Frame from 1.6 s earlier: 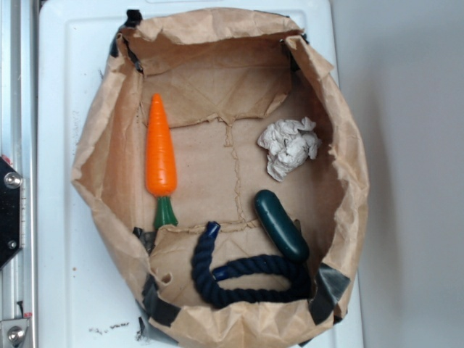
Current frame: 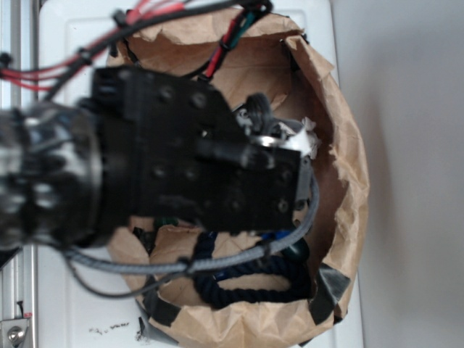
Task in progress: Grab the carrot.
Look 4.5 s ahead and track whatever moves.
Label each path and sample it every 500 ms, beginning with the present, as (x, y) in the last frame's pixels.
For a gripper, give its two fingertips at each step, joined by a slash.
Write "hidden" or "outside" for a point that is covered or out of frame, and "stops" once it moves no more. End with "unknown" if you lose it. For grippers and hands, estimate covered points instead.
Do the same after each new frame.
orange toy carrot: hidden hidden (161, 161) (161, 161) (161, 161) (162, 161) (168, 160) (181, 163) (162, 157) (145, 138)
black robot gripper: (236, 203)/(178, 167) (227, 175)/(171, 140) (220, 158)/(166, 123) (215, 160)/(160, 125) (197, 171)/(135, 133) (193, 169)/(138, 134) (197, 168)/(151, 138) (204, 165)/(169, 142) (182, 160)/(152, 138) (164, 147)/(135, 120)

